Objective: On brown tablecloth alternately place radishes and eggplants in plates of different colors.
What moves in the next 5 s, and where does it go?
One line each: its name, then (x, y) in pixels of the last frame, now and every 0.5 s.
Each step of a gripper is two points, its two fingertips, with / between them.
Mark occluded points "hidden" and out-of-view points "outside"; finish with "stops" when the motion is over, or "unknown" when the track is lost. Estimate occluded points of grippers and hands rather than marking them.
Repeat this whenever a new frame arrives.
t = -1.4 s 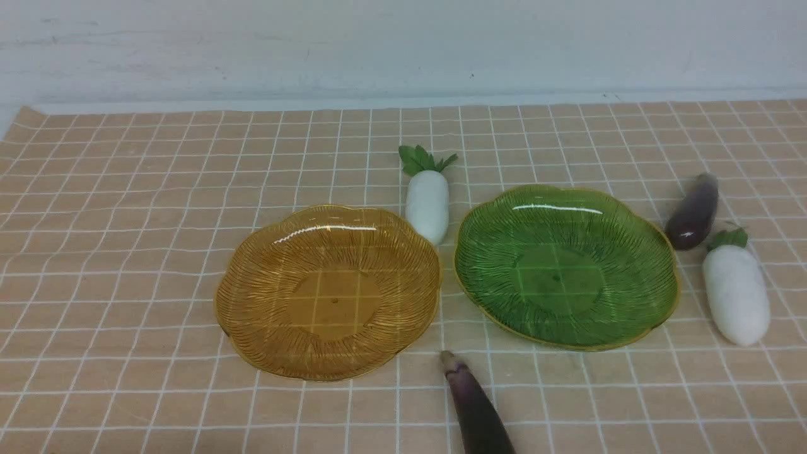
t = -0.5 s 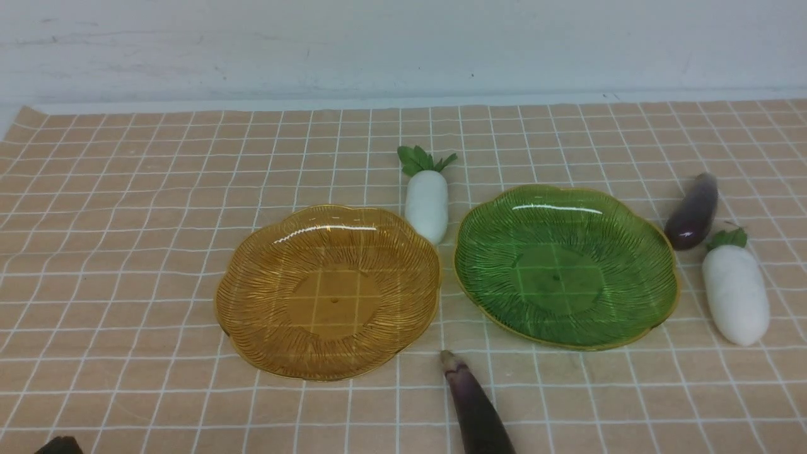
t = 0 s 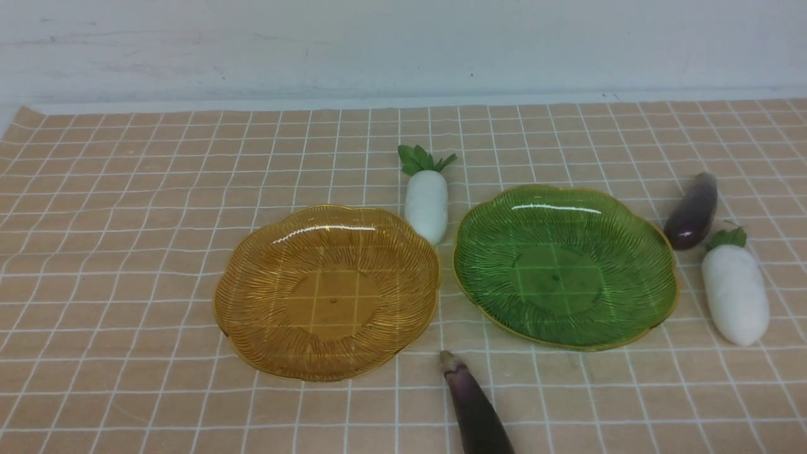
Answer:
dark eggplant with brown stem: (478, 412) (478, 412) (478, 412) (478, 412) (478, 413) (455, 394) (341, 290) (271, 250) (305, 286) (324, 301) (342, 313)
purple eggplant with green stem: (694, 213) (694, 213) (694, 213) (694, 213) (694, 213) (694, 213) (694, 213) (694, 213) (694, 213) (700, 213) (706, 120)
robot's left gripper: outside (156, 404)/(156, 404) (344, 377)/(344, 377) (459, 386)/(461, 387) (452, 402)/(495, 415) (464, 425)/(509, 433) (458, 334)/(485, 343) (269, 228)/(293, 231) (287, 254)/(336, 263) (298, 198)/(299, 198) (200, 217)/(200, 217)
robot's right gripper: outside outside outside outside outside outside outside outside (745, 159)/(772, 163) (685, 188)/(737, 198) (694, 140)/(726, 146)

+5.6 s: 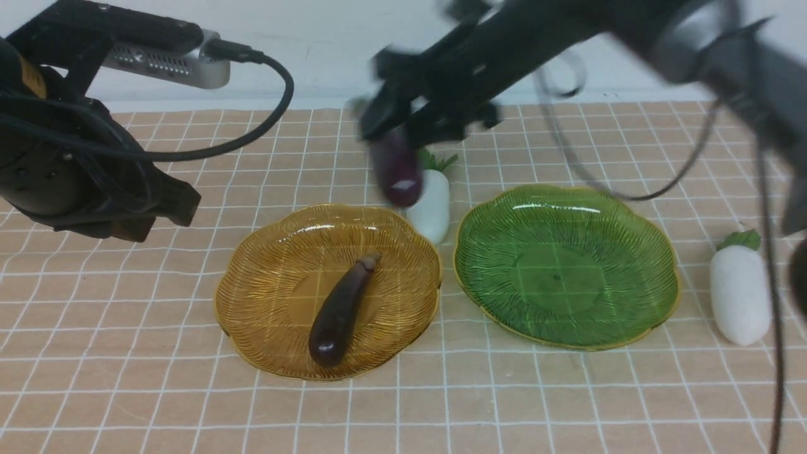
purple eggplant with green stem: (395, 160) (296, 275) (292, 294) stops
white radish with short leaves: (740, 289) hidden hidden (738, 286) (739, 287) (740, 289) (740, 289) (740, 289) (740, 289) (744, 265) (618, 203)
robot's left gripper: (150, 224)/(150, 224) (153, 225)/(153, 225) (161, 228)/(161, 228) (167, 232)/(167, 232) (232, 259)/(232, 259) (224, 274)/(224, 274) (224, 266)/(224, 266) (233, 263)/(233, 263) (233, 263)/(233, 263) (268, 255)/(268, 255) (291, 254)/(291, 254)
robot's right gripper: (332, 160)/(364, 169) (278, 230)/(321, 239) (422, 156)/(462, 146) (555, 106)/(586, 100) (560, 136)/(580, 137) (369, 136)/(401, 141) outside (755, 227)/outside (715, 279)/(766, 292) (608, 186)/(655, 195) (580, 233)/(627, 238)

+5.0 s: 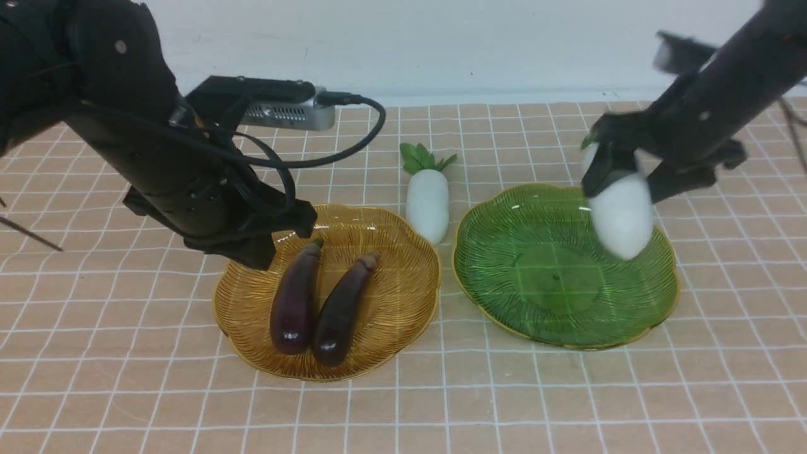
white radish with short leaves: (618, 203) (592, 240) (579, 259) (582, 259) stops
white radish with long leaves: (427, 198) (427, 198) (427, 198) (427, 198) (419, 179) (413, 104) (482, 96) (508, 181) (535, 265) stops
robot's left gripper: (291, 254)/(291, 254) (392, 173)/(409, 175) (416, 192)/(460, 201) (415, 205)/(443, 212) (403, 97)/(435, 101) (522, 231)/(559, 235) (509, 230)/(566, 233) (542, 36)/(542, 36) (348, 52)/(348, 52) (133, 303)/(133, 303) (16, 415)/(16, 415)
robot's right gripper: (580, 233)/(627, 238) (588, 211)/(642, 213) (663, 76)/(727, 74) (665, 75)/(730, 73) (651, 70)/(713, 72) (732, 19)/outside (746, 47)/outside outside outside outside outside

